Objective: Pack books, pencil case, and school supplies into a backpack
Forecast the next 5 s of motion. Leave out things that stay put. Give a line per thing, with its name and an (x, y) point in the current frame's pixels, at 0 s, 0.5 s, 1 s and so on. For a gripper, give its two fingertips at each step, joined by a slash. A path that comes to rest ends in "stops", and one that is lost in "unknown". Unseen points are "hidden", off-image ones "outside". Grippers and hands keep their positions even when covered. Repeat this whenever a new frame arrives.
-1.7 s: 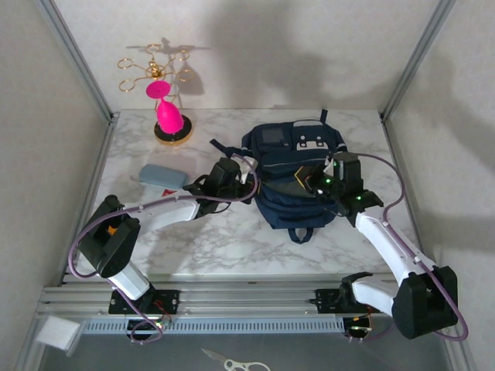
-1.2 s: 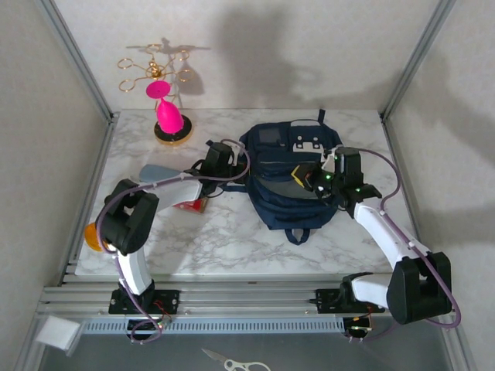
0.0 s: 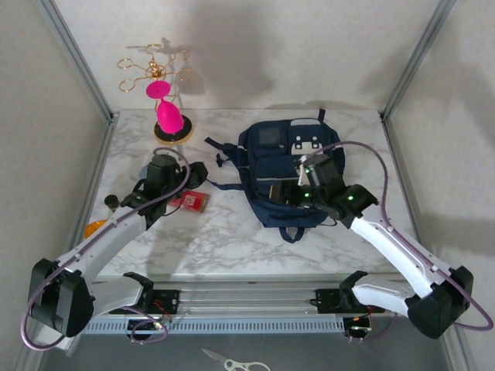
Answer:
light blue pencil case: (163, 177) (163, 177) (164, 177) (168, 177) (183, 178) (193, 177) (196, 175) (220, 159) (293, 150) (337, 159) (341, 164)
left gripper: (206, 170)/(203, 181) (180, 165)/(171, 177) (159, 160)/(145, 175) (160, 159)/(144, 177) (178, 158)/(162, 173) (184, 155)/(171, 166) (182, 150)/(171, 161) (195, 146)/(190, 158) (252, 178)/(247, 189) (294, 200)/(287, 210) (305, 194)/(299, 204)
right gripper: (271, 188)/(270, 198) (229, 186)/(231, 197) (194, 184)/(201, 197) (195, 183)/(202, 196) (195, 183)/(203, 196) (195, 185)/(204, 197) (199, 185)/(208, 196) (222, 171)/(229, 184) (286, 160)/(286, 175) (326, 164)/(321, 177) (330, 166)/(326, 180)

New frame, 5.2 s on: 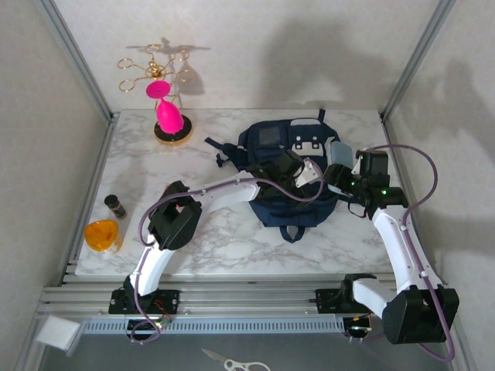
light blue pencil case: (340, 165) (339, 164) (346, 169) (338, 187) (310, 181) (295, 181) hidden hidden hidden hidden hidden
left gripper: (306, 190)/(301, 199) (305, 191)/(302, 195) (307, 185)/(304, 189) (313, 151)/(310, 155) (319, 150)/(316, 154) (317, 148)/(314, 152) (315, 149)/(312, 152) (310, 149)/(307, 155) (287, 150)/(285, 162) (257, 153)/(254, 165) (257, 158)/(254, 167)
right gripper: (329, 167)/(325, 181) (329, 166)/(325, 180) (335, 172)/(330, 185) (329, 184)/(323, 196) (308, 173)/(303, 185) (302, 175)/(298, 186) (304, 173)/(302, 185) (323, 167)/(318, 179) (325, 172)/(319, 183) (302, 188)/(300, 196) (290, 183)/(288, 190)

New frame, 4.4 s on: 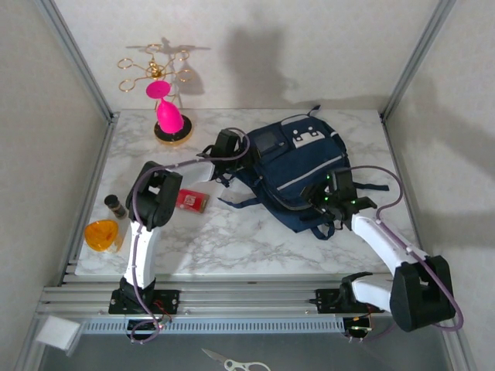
navy blue backpack: (296, 172) (297, 166) (299, 161) (300, 156) stops
left gripper: (258, 152)/(254, 165) (257, 157)/(254, 166) (256, 162)/(254, 168) stops
right gripper: (305, 189)/(302, 197) (292, 184)/(290, 191) (279, 180)/(278, 186) (267, 175)/(266, 180) (269, 178)/(269, 184) (269, 179)/(269, 184) (268, 176)/(268, 182) (268, 174)/(267, 179) (267, 173)/(267, 178) (271, 177)/(270, 183) (273, 181)/(272, 186)

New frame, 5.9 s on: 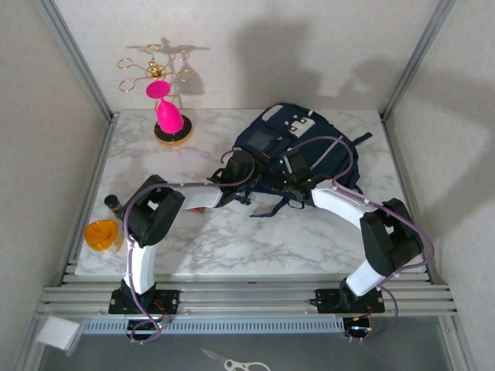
navy blue backpack: (299, 155) (299, 155) (294, 155) (292, 155) (288, 156) (283, 157) (278, 158) (278, 158) (278, 158) (275, 160) (265, 164)
left gripper: (265, 155)/(269, 161) (265, 160)/(269, 164) (259, 159)/(260, 164) (279, 174)/(271, 195) (270, 171)/(263, 191) (261, 167)/(254, 188) (252, 164)/(245, 184) (264, 171)/(259, 189) (275, 177)/(272, 194) (261, 179)/(256, 195) (244, 177)/(237, 199)
right gripper: (274, 182)/(273, 187) (274, 182)/(273, 188) (292, 194)/(292, 199) (290, 194)/(289, 199) (287, 192)/(286, 198) (284, 190)/(284, 196) (282, 189)/(281, 194) (282, 189)/(281, 194) (282, 189)/(281, 194) (285, 192)/(284, 198) (279, 195)/(279, 201)

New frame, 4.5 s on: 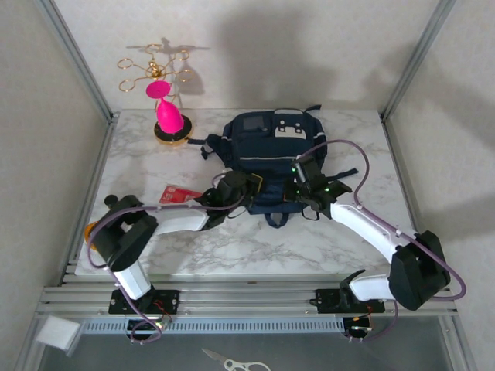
navy blue backpack: (275, 160) (265, 164) (261, 166) (260, 166) (255, 165) (250, 164) (250, 164) (248, 163) (245, 164) stops
flat red box: (184, 199) (184, 199) (184, 199) (181, 200) hidden hidden hidden (177, 206) stops
left gripper: (261, 179)/(256, 195) (244, 177)/(237, 199) (253, 181)/(247, 203) (254, 185)/(249, 202) (240, 184)/(236, 195) (229, 182)/(227, 187) (230, 182)/(228, 187) (228, 177)/(221, 190) (253, 177)/(249, 188) (267, 171)/(265, 180) (275, 166)/(274, 175)
right gripper: (285, 192)/(284, 198) (279, 195)/(279, 201) (276, 196)/(277, 202) (279, 195)/(279, 201) (280, 187)/(280, 196) (277, 175)/(277, 187) (265, 162)/(273, 173) (265, 163)/(274, 175) (261, 166)/(270, 178) stops

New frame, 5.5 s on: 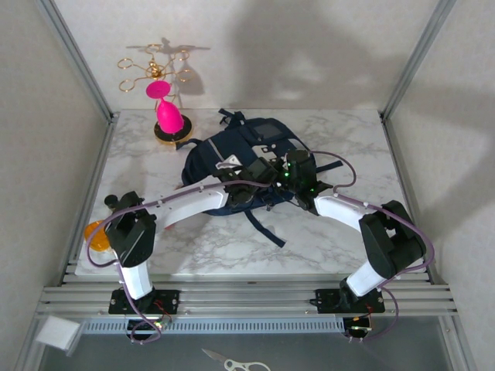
left gripper: (277, 167)/(276, 175) (274, 165)/(274, 173) (271, 163)/(272, 171) (271, 165)/(271, 172) (272, 168)/(271, 175) (273, 169)/(272, 175) (273, 167)/(272, 174) (273, 166)/(272, 173) (269, 169)/(268, 175) (263, 174)/(262, 180) (252, 179)/(251, 184)

